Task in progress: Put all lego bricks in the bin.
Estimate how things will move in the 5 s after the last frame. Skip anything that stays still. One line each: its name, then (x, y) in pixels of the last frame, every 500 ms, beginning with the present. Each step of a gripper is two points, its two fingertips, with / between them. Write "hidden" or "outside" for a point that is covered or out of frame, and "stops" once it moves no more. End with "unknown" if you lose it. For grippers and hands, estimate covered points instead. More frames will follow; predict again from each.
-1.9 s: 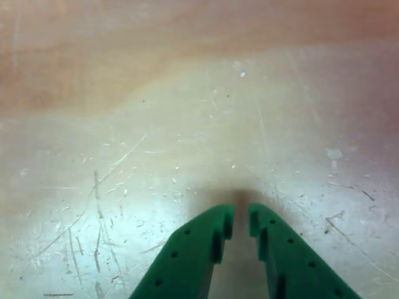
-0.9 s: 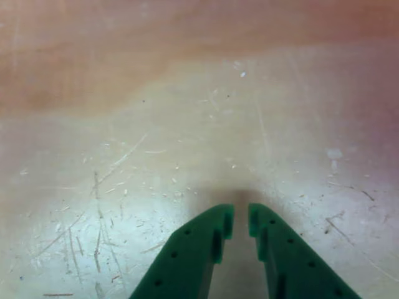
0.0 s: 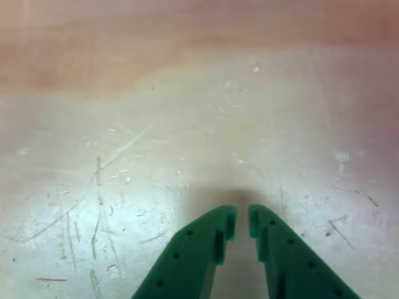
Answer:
blue 2x2 brick: hidden hidden (246, 166) (226, 248) (226, 249) (195, 220) hidden hidden hidden hidden hidden
blue 2x2 brick: hidden hidden (123, 118) (97, 169) (290, 106) hidden (175, 128) (192, 180) (211, 228) (214, 222) hidden
red 2x4 brick: hidden hidden hidden (34, 42) (237, 14) hidden (97, 22) (118, 45) (145, 60) (170, 65) (210, 101)
green 1x3 brick: hidden hidden hidden hidden (200, 23) hidden (58, 39) (71, 59) (90, 71) (119, 74) (168, 111)
black 2x4 brick: hidden hidden (287, 118) (266, 152) hidden hidden (318, 100) (350, 170) (384, 237) (387, 232) hidden
light gray 2x4 brick: hidden hidden (223, 68) (193, 111) hidden hidden (251, 67) (288, 123) (328, 175) (342, 173) (361, 183)
light gray 2x4 brick: hidden hidden (291, 57) (258, 103) hidden hidden (309, 53) (345, 121) (383, 186) (385, 182) hidden
small black 1x2 brick: hidden hidden (180, 80) (152, 127) hidden hidden (216, 86) (244, 133) (276, 171) (293, 163) (320, 177)
blue 2x4 brick: hidden hidden hidden (130, 34) hidden hidden (181, 4) (218, 35) (260, 62) (279, 66) (302, 97)
long brown brick: hidden hidden hidden (245, 52) hidden hidden (292, 10) (330, 59) (370, 104) (376, 106) (380, 123)
small gray 1x2 brick: hidden hidden hidden (327, 51) hidden hidden (372, 7) hidden hidden hidden hidden
red 2x2 brick: hidden hidden (360, 60) (334, 98) hidden hidden (378, 39) hidden hidden hidden hidden
dark blue 2x4 brick: hidden hidden hidden (190, 7) hidden hidden hidden hidden (357, 11) (369, 21) (372, 50)
long white brick: hidden hidden hidden (109, 7) hidden hidden hidden hidden (266, 12) (286, 23) (300, 57)
green two-finger gripper: (232, 207)/(253, 206) (187, 202)/(254, 204) (175, 199)/(255, 203) (197, 201)/(254, 204) (196, 201)/(254, 204) (143, 202)/(253, 204) (119, 202)/(253, 204) (129, 201)/(254, 204) (143, 200)/(254, 204) (153, 200)/(254, 204) (141, 201)/(253, 204)

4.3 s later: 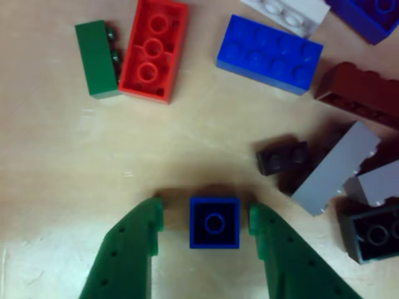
blue 2x2 brick: (214, 222) hidden hidden hidden hidden hidden hidden hidden (147, 210) hidden hidden
red 2x4 brick: (154, 50) (194, 86) (234, 122) (274, 158) (230, 174) (200, 190) (227, 203) (232, 205) (254, 206) hidden hidden
green 1x3 brick: (99, 59) (148, 96) (198, 134) (247, 171) (186, 182) (147, 193) (185, 198) (187, 205) (199, 228) hidden hidden
black 2x4 brick: (387, 232) hidden hidden hidden hidden hidden hidden hidden hidden (286, 51) (193, 162)
light gray 2x4 brick: (335, 168) (353, 179) (372, 190) (390, 201) (392, 252) (391, 290) (385, 279) hidden hidden (213, 22) (116, 118)
light gray 2x4 brick: (385, 182) hidden hidden hidden hidden hidden hidden hidden hidden (274, 9) (186, 98)
small black 1x2 brick: (282, 158) (309, 172) (336, 185) (363, 199) (368, 244) (365, 276) (335, 262) hidden hidden (180, 20) (75, 129)
blue 2x4 brick: (269, 54) (292, 84) (315, 115) (339, 145) (323, 171) (313, 185) (322, 161) hidden hidden hidden (42, 44)
long brown brick: (374, 100) (379, 116) (383, 133) (388, 150) (385, 192) (384, 221) (385, 201) hidden hidden hidden (159, 48)
red 2x2 brick: hidden hidden hidden hidden hidden hidden hidden hidden hidden (346, 5) (269, 78)
dark blue 2x4 brick: (368, 9) (371, 38) (374, 67) (377, 97) (381, 110) (384, 117) (387, 100) hidden hidden hidden hidden
long white brick: (281, 9) (294, 43) (308, 77) (322, 111) (311, 117) (305, 117) (318, 97) hidden hidden hidden (34, 7)
green two-finger gripper: (158, 199)/(254, 204) (146, 200)/(254, 204) (134, 201)/(253, 204) (122, 202)/(253, 204) (118, 202)/(254, 204) (124, 201)/(255, 204) (163, 200)/(256, 204) (152, 202)/(255, 205) (108, 203)/(253, 204) stops

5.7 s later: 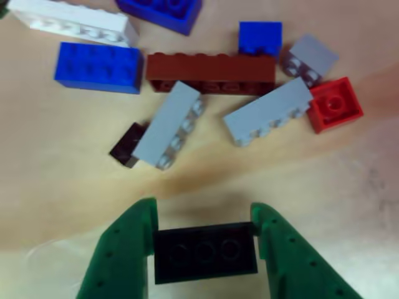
blue 2x2 brick: hidden (32, 297) (130, 211) hidden hidden hidden hidden (112, 230) hidden hidden hidden
blue 2x2 brick: hidden hidden (135, 240) hidden hidden hidden hidden (119, 258) hidden hidden hidden
red 2x4 brick: hidden hidden (236, 229) hidden hidden hidden hidden (218, 243) hidden hidden hidden
black 2x4 brick: (205, 253) (205, 253) (214, 212) hidden hidden hidden hidden (201, 213) hidden hidden hidden
light gray 2x4 brick: (168, 125) (393, 192) hidden (193, 34) (218, 155) (226, 204) (232, 243) (232, 244) hidden hidden hidden
light gray 2x4 brick: (269, 111) hidden hidden (288, 17) (334, 141) (351, 166) (365, 185) hidden (382, 24) (390, 128) (383, 208)
small black 1x2 brick: (129, 145) (372, 192) hidden (155, 54) (171, 176) hidden hidden hidden (235, 102) (253, 150) (233, 191)
blue 2x4 brick: (99, 68) (350, 138) hidden (123, 1) (135, 86) (188, 128) (229, 161) hidden (218, 6) (246, 59) (234, 105)
long brown brick: (211, 74) (393, 146) hidden hidden (267, 95) (295, 129) (317, 157) hidden (299, 1) (340, 77) (349, 138)
small gray 1x2 brick: (310, 59) hidden hidden hidden (378, 80) (384, 114) (390, 141) hidden hidden hidden hidden
red 2x2 brick: (334, 104) hidden hidden (353, 9) (392, 137) hidden hidden hidden hidden hidden hidden
small blue 1x2 brick: (260, 39) hidden hidden hidden (323, 55) (338, 97) (350, 130) hidden hidden hidden hidden
dark blue 2x4 brick: (159, 7) (387, 93) hidden hidden (202, 12) (238, 65) (266, 107) hidden hidden hidden (314, 51)
long white brick: (74, 22) (336, 106) hidden hidden (105, 33) (162, 87) (208, 130) hidden hidden hidden (221, 48)
green two-finger gripper: (152, 199)/(255, 204) (152, 200)/(255, 204) (122, 201)/(253, 204) (127, 200)/(253, 203) (122, 201)/(254, 203) (171, 202)/(255, 203) (211, 202)/(255, 204) (199, 202)/(254, 204) (138, 201)/(253, 203) (117, 202)/(254, 203) (118, 201)/(254, 203)

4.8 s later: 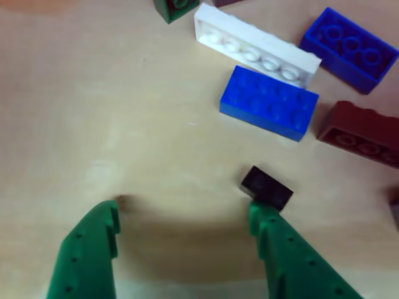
blue 2x2 brick: hidden hidden hidden hidden hidden (166, 214) hidden hidden hidden hidden (178, 207)
red 2x4 brick: hidden hidden hidden hidden hidden (271, 212) hidden hidden hidden hidden (280, 175)
black 2x4 brick: hidden hidden hidden hidden hidden (156, 226) (14, 277) hidden hidden hidden (252, 169)
light gray 2x4 brick: hidden hidden hidden hidden hidden (151, 131) (4, 190) hidden hidden hidden (225, 61)
light gray 2x4 brick: (397, 213) (362, 199) (368, 202) (367, 186) (387, 260) hidden (331, 114) (180, 116) (223, 201) (228, 202) (232, 202)
small black 1x2 brick: (267, 189) (182, 194) (224, 196) (236, 195) (237, 195) (144, 205) (6, 221) hidden hidden hidden (211, 103)
blue 2x4 brick: (269, 103) (183, 108) (194, 106) (190, 96) (250, 186) hidden (206, 75) (17, 86) (52, 200) hidden hidden
long brown brick: (373, 138) (313, 138) (322, 140) (321, 125) (352, 206) hidden (297, 75) (120, 82) (152, 175) hidden hidden
small gray 1x2 brick: hidden (396, 153) hidden hidden hidden hidden hidden (221, 62) (276, 147) hidden hidden
red 2x2 brick: hidden hidden hidden hidden hidden hidden hidden (247, 105) (315, 192) hidden hidden
small blue 1x2 brick: hidden (367, 113) (376, 115) (374, 98) (391, 183) hidden hidden (170, 47) (209, 121) hidden hidden
dark blue 2x4 brick: (349, 50) (262, 52) (274, 51) (268, 38) (307, 134) hidden (255, 19) (71, 19) (99, 111) hidden hidden
long white brick: (257, 46) (166, 52) (178, 50) (172, 41) (233, 143) hidden (192, 39) (16, 46) (34, 156) hidden hidden
green two-finger gripper: (113, 202)/(254, 203) (125, 201)/(254, 203) (198, 202)/(254, 203) (219, 203)/(254, 203) (219, 204)/(253, 204) (189, 202)/(253, 204) (138, 201)/(253, 204) (121, 201)/(253, 203) (133, 200)/(254, 203) (171, 202)/(253, 203) (209, 203)/(252, 203)

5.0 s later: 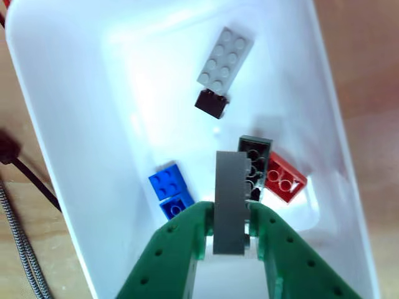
red 2x4 brick: (280, 175) hidden hidden hidden hidden (329, 198) hidden hidden hidden hidden hidden
black 2x4 brick: (252, 169) hidden hidden hidden hidden (304, 214) (245, 295) hidden hidden hidden hidden
light gray 2x4 brick: (225, 61) hidden hidden hidden hidden (282, 115) (208, 225) hidden hidden hidden hidden
light gray 2x4 brick: (232, 202) hidden hidden hidden hidden (234, 200) (199, 291) hidden hidden hidden hidden
small black 1x2 brick: (211, 103) hidden hidden hidden hidden (263, 150) (200, 257) hidden hidden hidden hidden
blue 2x4 brick: hidden (198, 115) (206, 142) (215, 175) (224, 208) (226, 216) hidden hidden hidden hidden hidden
long brown brick: hidden (283, 80) (313, 115) (351, 159) (390, 203) hidden hidden (228, 59) (213, 114) (198, 168) (201, 214)
small gray 1x2 brick: hidden (395, 66) hidden hidden hidden hidden hidden (384, 73) (347, 119) (309, 164) (295, 170)
small blue 1x2 brick: hidden (347, 29) hidden hidden hidden hidden hidden (322, 19) (269, 73) (217, 127) (194, 139)
dark blue 2x4 brick: hidden (254, 38) (291, 73) (338, 118) (384, 162) hidden hidden (203, 20) (156, 95) (109, 170) (85, 201)
long white brick: hidden (205, 75) (249, 107) (303, 147) (358, 187) hidden (337, 49) (113, 37) (80, 128) (48, 218) (34, 258)
green two-finger gripper: (209, 203)/(252, 203) (159, 200)/(253, 204) (162, 200)/(254, 204) (178, 201)/(254, 204) (194, 202)/(255, 204) (176, 202)/(254, 205) (97, 204)/(254, 204) (125, 200)/(254, 203) (121, 200)/(254, 203) (116, 201)/(254, 203) (128, 201)/(254, 203)

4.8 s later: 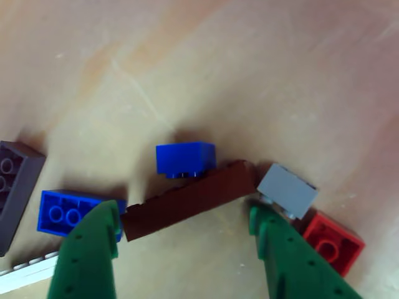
light gray 2x4 brick: hidden hidden hidden hidden hidden (218, 198) (96, 181) (4, 168) hidden hidden hidden
light gray 2x4 brick: hidden hidden hidden hidden hidden (209, 252) (92, 240) (4, 230) hidden hidden hidden
long brown brick: (189, 201) (220, 234) (251, 267) (227, 213) (232, 222) (235, 227) hidden hidden hidden hidden hidden
small gray 1x2 brick: (287, 191) (307, 139) (326, 86) (325, 21) (342, 4) hidden hidden hidden hidden hidden hidden
red 2x2 brick: (330, 245) (338, 212) (346, 178) (321, 106) (330, 96) hidden hidden hidden hidden hidden hidden
small blue 1x2 brick: (185, 159) (207, 108) (229, 56) hidden hidden hidden hidden hidden hidden hidden (325, 2)
dark blue 2x4 brick: (81, 216) (91, 180) (101, 145) (92, 35) (70, 7) hidden hidden (278, 43) (209, 85) (213, 115) (200, 149)
long white brick: (28, 273) (43, 235) (58, 198) (45, 74) (26, 37) hidden hidden (211, 65) (148, 136) (178, 186) (178, 222)
green two-finger gripper: (113, 201)/(254, 203) (150, 201)/(253, 203) (187, 201)/(253, 204) (127, 203)/(253, 204) (190, 202)/(255, 203) (209, 203)/(255, 205) (185, 202)/(254, 205) (149, 200)/(253, 203) (129, 200)/(253, 202) (134, 200)/(252, 202) (140, 200)/(252, 202)

